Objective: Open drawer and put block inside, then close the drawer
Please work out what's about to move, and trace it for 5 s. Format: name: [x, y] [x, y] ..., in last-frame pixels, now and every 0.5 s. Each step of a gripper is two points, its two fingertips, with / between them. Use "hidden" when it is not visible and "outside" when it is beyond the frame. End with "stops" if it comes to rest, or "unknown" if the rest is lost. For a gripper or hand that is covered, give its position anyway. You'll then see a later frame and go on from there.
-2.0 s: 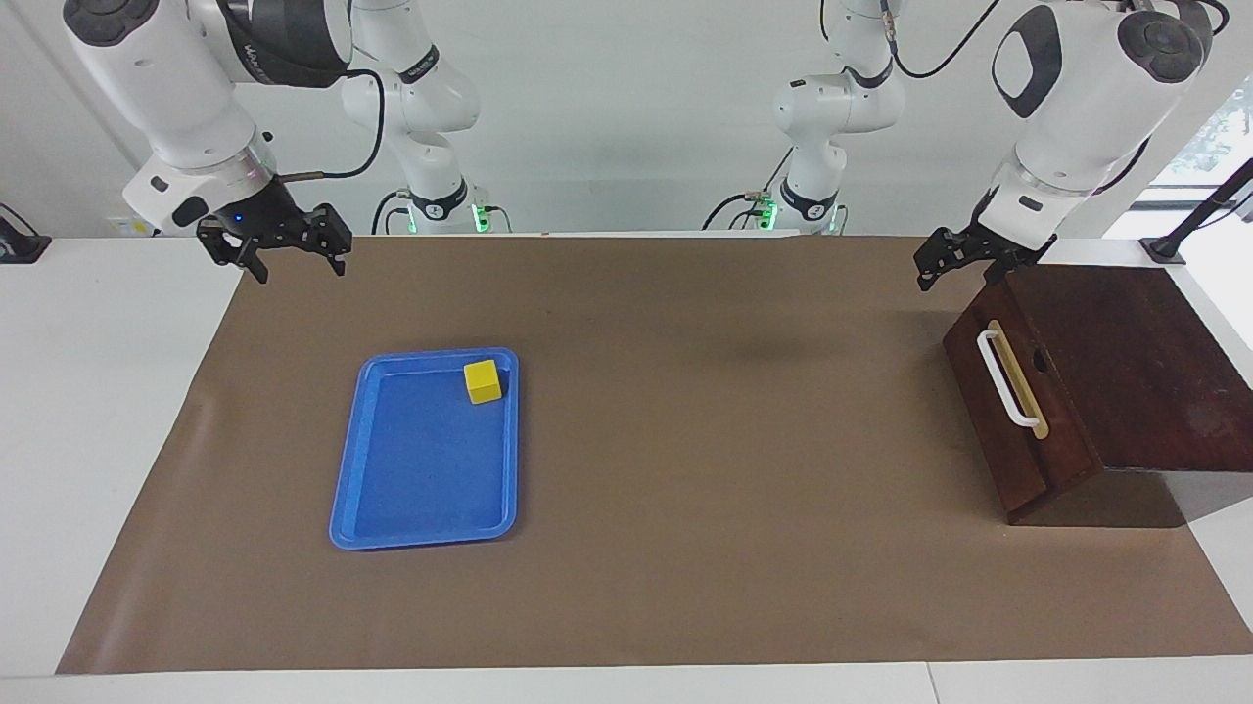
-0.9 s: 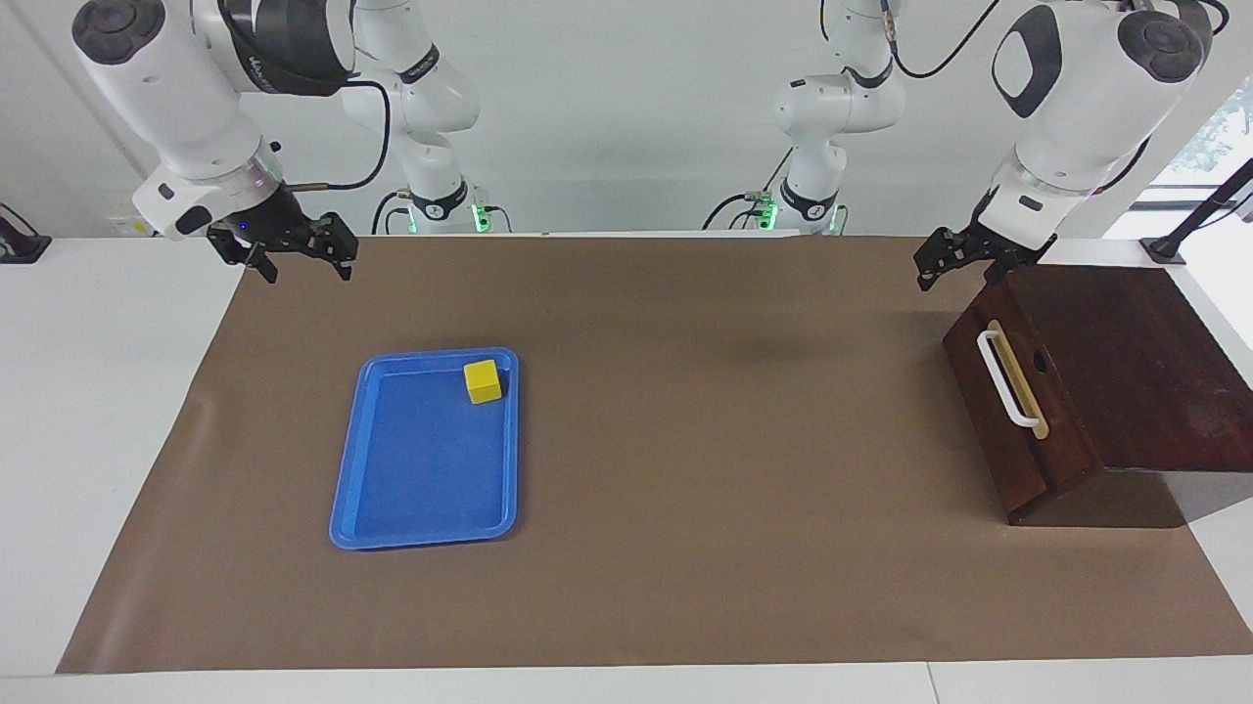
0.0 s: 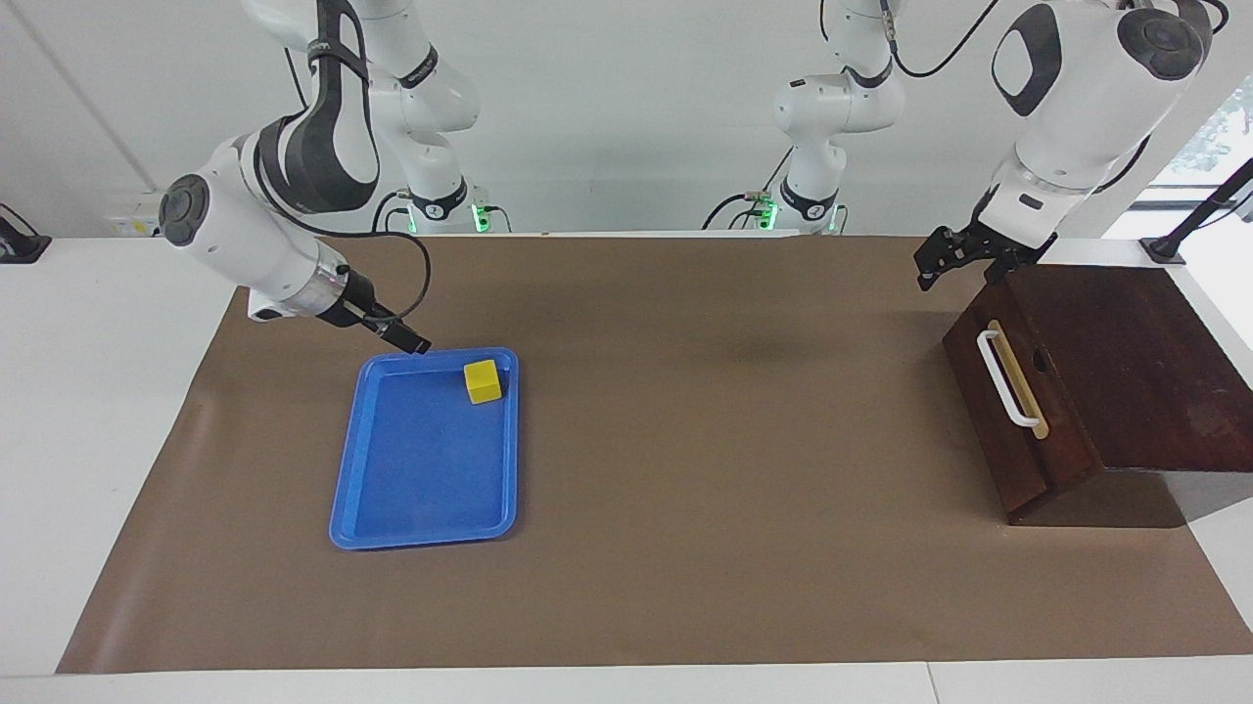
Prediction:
wooden drawer with white handle: [1079, 383] [1079, 383] [1079, 383] [1079, 383] [1079, 383] [1079, 383] [1079, 383] [1079, 383] [1056, 383] [1016, 383] [1001, 383]
robot's left gripper: [927, 285]/[988, 279] [927, 285]/[988, 279] [927, 285]/[989, 279] [927, 285]/[989, 279] [927, 285]/[989, 279] [961, 309]/[1025, 299] [949, 389]/[1018, 381] [960, 405]/[1027, 398] [945, 407]/[1009, 398] [868, 411]/[927, 400] [861, 411]/[920, 399]
robot's right gripper: [390, 320]/[425, 347] [438, 353]/[456, 391] [463, 369]/[477, 409] [468, 364]/[480, 407] [466, 353]/[479, 396] [460, 358]/[474, 399] [461, 359]/[474, 400] stops

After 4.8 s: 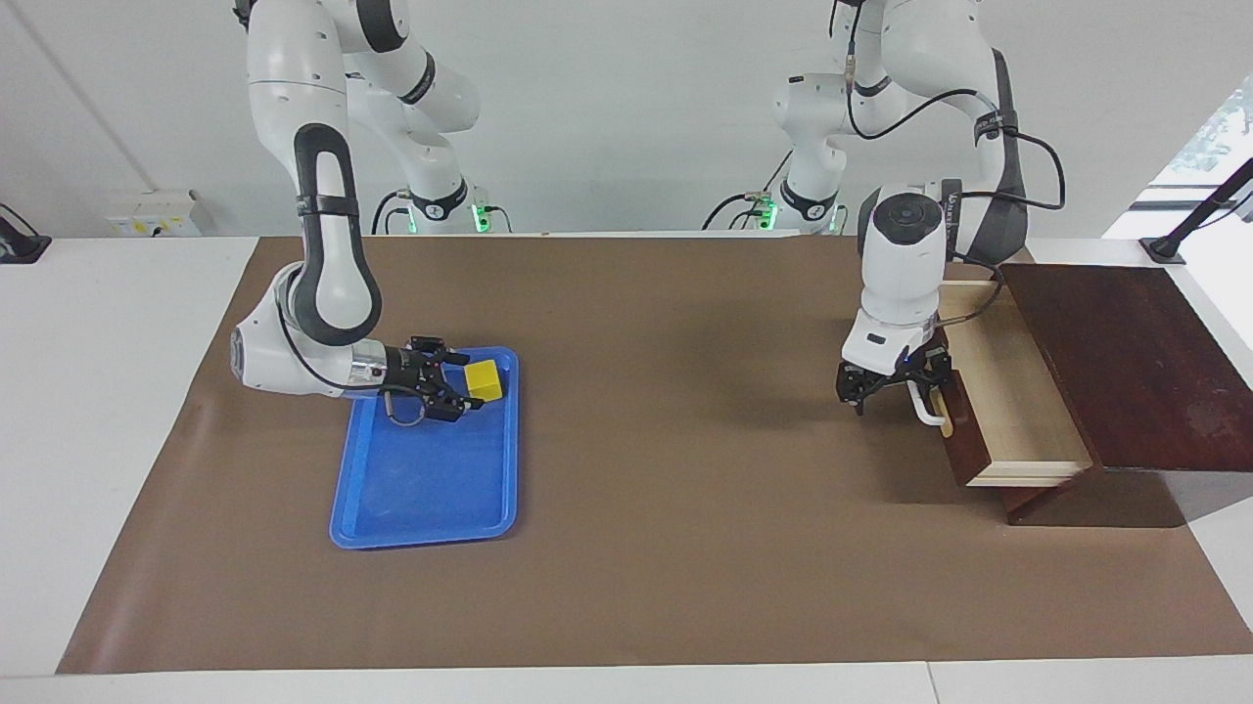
yellow block: [482, 381] [483, 384] [481, 390] [530, 381] [616, 363] [669, 350] [674, 346] [673, 346] [673, 346] [693, 346] [865, 343]
robot's left gripper: [862, 411]/[921, 399] [860, 410]/[918, 398] [858, 385]/[914, 365] [841, 388]/[871, 348] [798, 381]/[800, 331] [725, 380]/[720, 330] [704, 380]/[696, 331] [691, 372]/[686, 337] [692, 370]/[688, 341] [708, 370]/[702, 340] [898, 366]/[883, 335]
robot's right gripper: [468, 363]/[481, 403] [475, 374]/[482, 398] [471, 379]/[479, 403] [515, 366]/[519, 396] [617, 350]/[619, 383] [664, 332]/[669, 363] [666, 331]/[672, 361] [667, 330]/[672, 361] [668, 330]/[674, 360] [655, 321]/[662, 374] [634, 329]/[641, 382]

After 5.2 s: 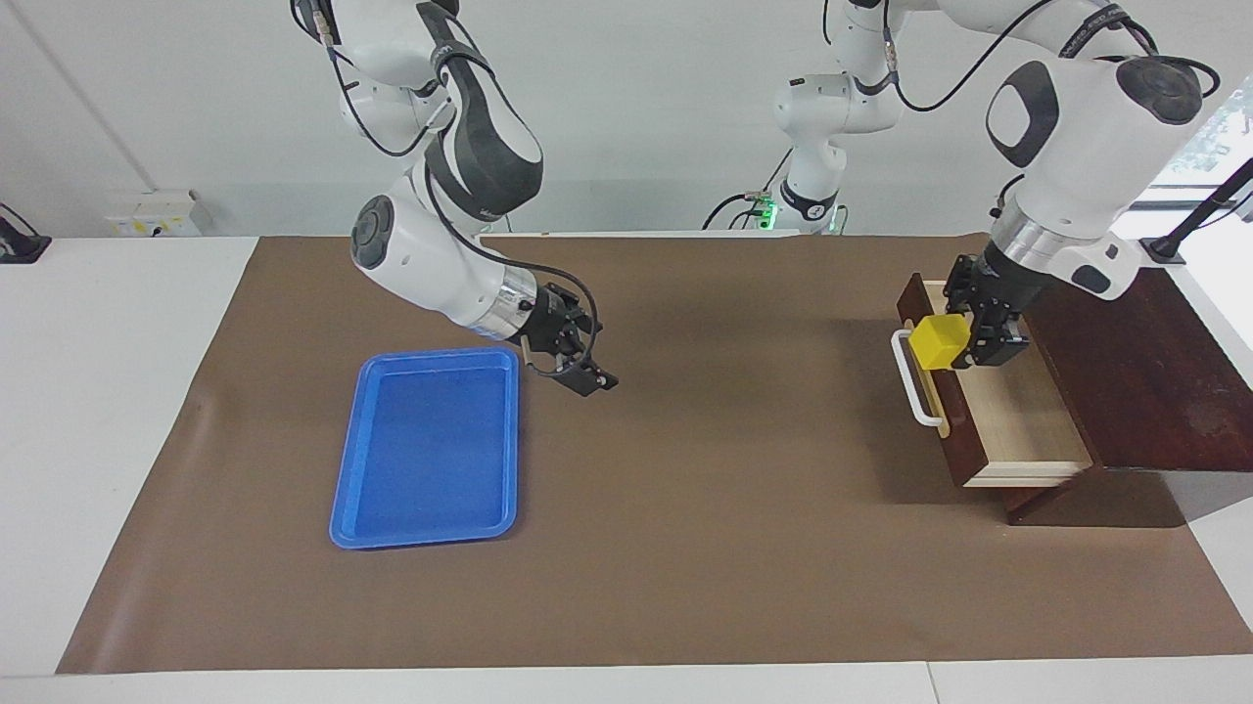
yellow block: [938, 342] [998, 358] [992, 358] [972, 365] [966, 362] [973, 368] [1015, 368] hidden hidden hidden hidden
wooden drawer with white handle: [999, 383] [999, 383] [999, 383] [999, 383] [999, 383] [999, 383] [1037, 383] [1079, 383] stops
robot's left gripper: [963, 365]/[948, 333] [1020, 382]/[1009, 353] [1010, 380]/[1000, 351] [989, 385]/[981, 355] [961, 384]/[946, 333] [923, 395]/[911, 346] [982, 393]/[966, 345] [1032, 387]/[1015, 340] [998, 376]/[995, 329] [943, 327]/[987, 297] [931, 304]/[987, 290]
robot's right gripper: [593, 333]/[609, 382] [464, 342]/[512, 362] [366, 358]/[430, 352] [305, 308]/[375, 303] [284, 275]/[355, 272] [279, 278]/[348, 277] [278, 264]/[348, 263] stops

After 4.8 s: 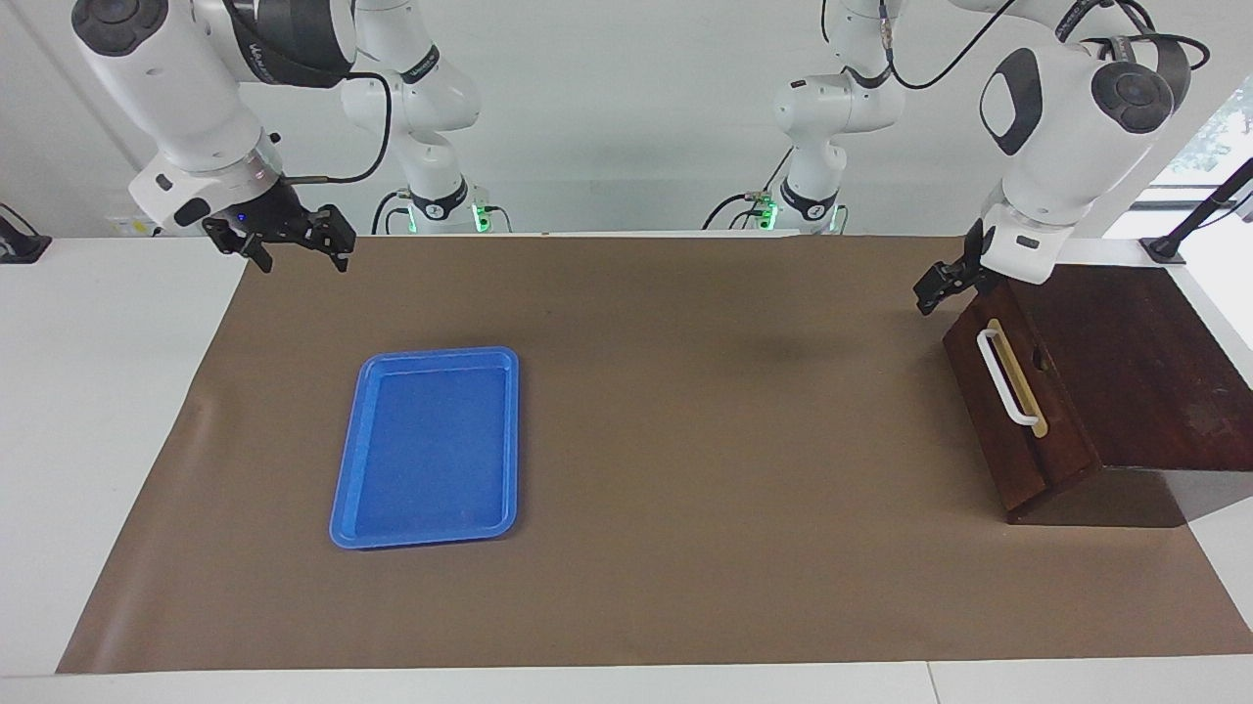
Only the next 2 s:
robot's left gripper: [926, 309]/[979, 291] [934, 303]/[991, 290] [933, 291]/[995, 284] [934, 284]/[997, 276] [939, 283]/[1001, 276]

